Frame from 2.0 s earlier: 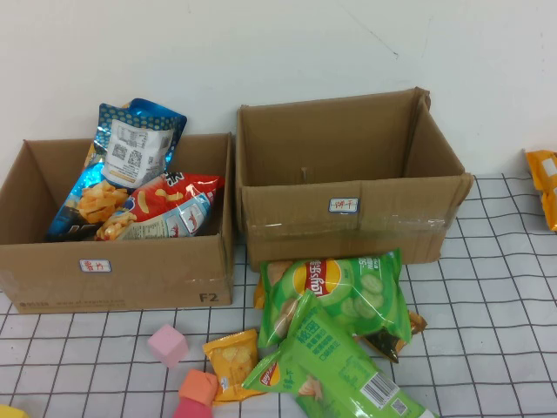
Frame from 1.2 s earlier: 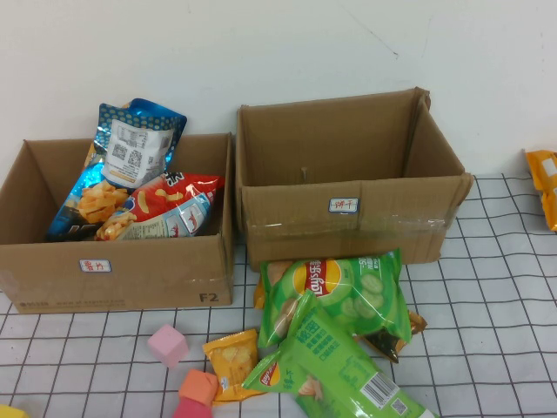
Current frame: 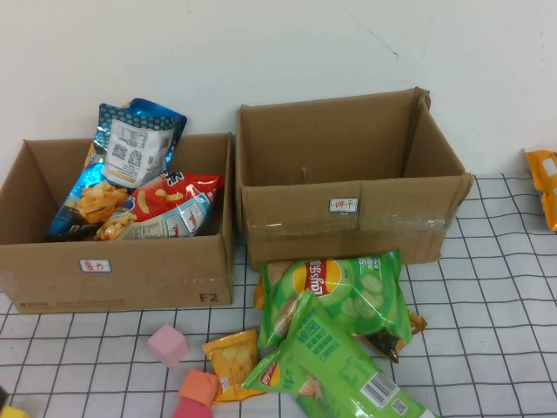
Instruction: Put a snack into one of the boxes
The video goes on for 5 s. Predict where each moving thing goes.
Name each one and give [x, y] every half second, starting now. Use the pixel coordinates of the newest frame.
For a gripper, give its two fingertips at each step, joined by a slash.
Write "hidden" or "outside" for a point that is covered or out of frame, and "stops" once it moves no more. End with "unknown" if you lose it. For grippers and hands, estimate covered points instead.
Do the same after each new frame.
light green chip bag with barcode: [338, 374] [338, 374] [338, 374] [338, 374] hidden [337, 374] [333, 374] [315, 369] [274, 298] [232, 227] [155, 160]
green Lay's cucumber chip bag: [333, 297] [333, 297] [333, 297] [333, 297] [333, 297] [333, 297] [332, 297] [323, 304] [319, 310] [314, 317] [312, 320]
robot's left gripper: outside [113, 397]/[113, 397] [223, 378]/[223, 379] [323, 397]/outside [375, 363]/outside [393, 366]/outside [388, 380]/outside [362, 397]/[368, 416] [381, 374]/[381, 374] [348, 229]/[348, 230] [159, 92]/[159, 92]

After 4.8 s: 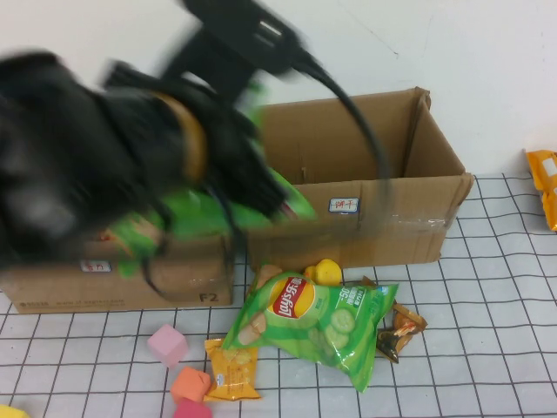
light green chip bag with barcode: [207, 185] [77, 122] [77, 136] [85, 197] [80, 197] stops
robot's left gripper: [233, 131]/[233, 132] [88, 58]/[89, 58] [88, 80]/[88, 80] [97, 120]/[121, 122] [69, 87]/[97, 89] [15, 144]/[16, 144] outside outside outside stops
robot's right gripper: outside outside outside outside outside outside outside outside [510, 323]/[510, 323] [411, 329]/[427, 299] [382, 353]/[410, 313]

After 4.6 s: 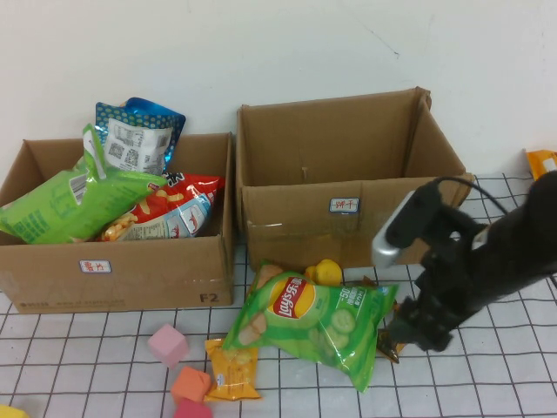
green Lay's cucumber chip bag: [312, 320] [308, 322] [304, 325] [300, 328] [297, 334] stops
small shiny dark brown snack packet: [394, 332] [394, 333] [394, 334] [397, 296] [403, 197] [406, 119] hidden hidden hidden hidden hidden
robot's right gripper: [396, 331]/[420, 292] [381, 358]/[410, 319] [380, 358]/[409, 321] [398, 364]/[406, 353] [406, 266]/[408, 264] [394, 128]/[404, 122] [345, 168]/[364, 157] [321, 275]/[321, 275] [266, 381]/[266, 380] [209, 414]/[227, 375] [219, 394]/[243, 358]

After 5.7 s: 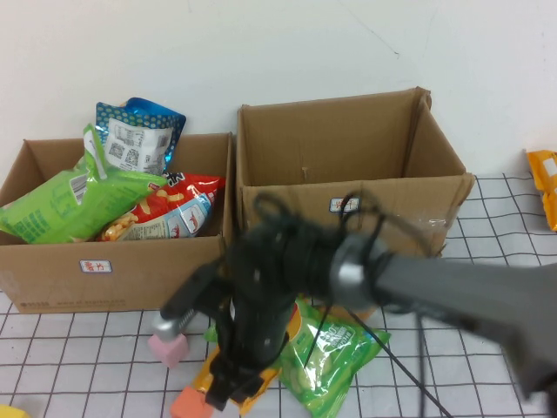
small yellow-orange snack packet: [233, 376] [244, 235] [346, 96] hidden hidden hidden hidden hidden hidden hidden hidden
robot's right gripper: [232, 393]/[247, 369] [268, 267]/[282, 234] [343, 117]/[366, 104] [383, 127]/[396, 123] [447, 76]/[447, 76] outside outside outside outside stops

